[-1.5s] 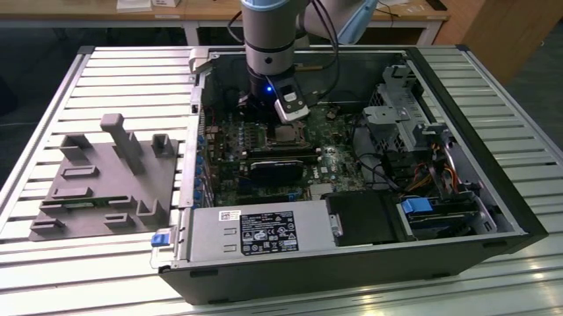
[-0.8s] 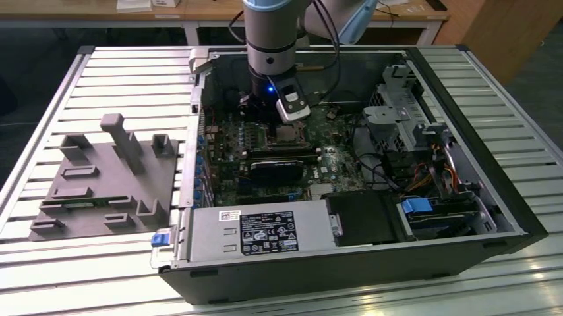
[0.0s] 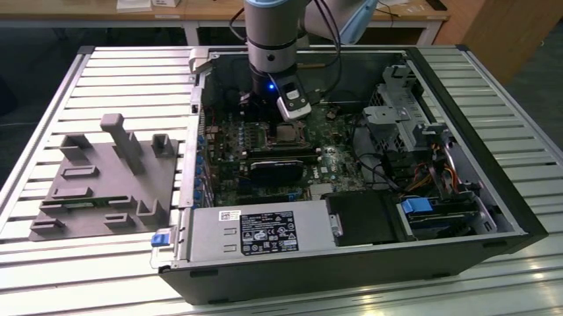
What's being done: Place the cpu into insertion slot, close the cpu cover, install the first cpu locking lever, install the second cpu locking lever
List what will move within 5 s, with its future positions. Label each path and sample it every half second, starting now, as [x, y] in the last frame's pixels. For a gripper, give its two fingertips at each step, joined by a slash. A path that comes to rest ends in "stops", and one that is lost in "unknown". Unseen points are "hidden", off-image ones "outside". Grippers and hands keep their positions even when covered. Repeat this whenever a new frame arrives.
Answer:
gripper: [275, 135]/[275, 135] [275, 133]/[275, 133] [276, 133]/[276, 133] [277, 133]/[276, 133] [284, 132]/[283, 132] [287, 132]/[286, 132] [287, 130]/[286, 130] [287, 126]/[287, 126] stops

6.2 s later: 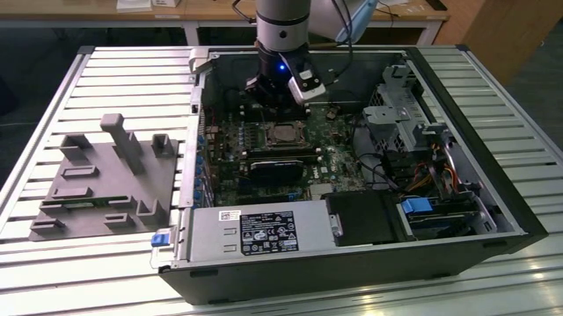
gripper: [282, 123]/[281, 123] [277, 124]/[277, 124] [268, 124]/[268, 124] [264, 125]/[264, 125] [259, 125]/[259, 125] [258, 123]/[258, 123] [258, 121]/[257, 121] [256, 117]/[256, 117] [255, 114]/[255, 114] [255, 110]/[254, 110] [255, 109]/[254, 109]

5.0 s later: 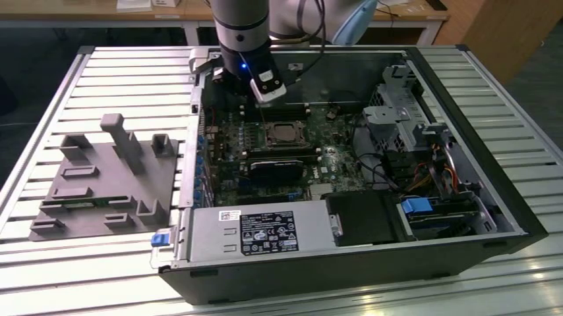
metal CPU locking lever: [262, 113] [266, 114] [271, 114] [275, 115] [279, 116] stops
gripper: [255, 109]/[254, 109] [258, 109]/[258, 109] [264, 108]/[264, 108] [271, 108]/[271, 108] [277, 108]/[276, 108] [278, 108]/[278, 108] [278, 108]/[278, 108] [282, 108]/[282, 108] [285, 108]/[284, 108] stops

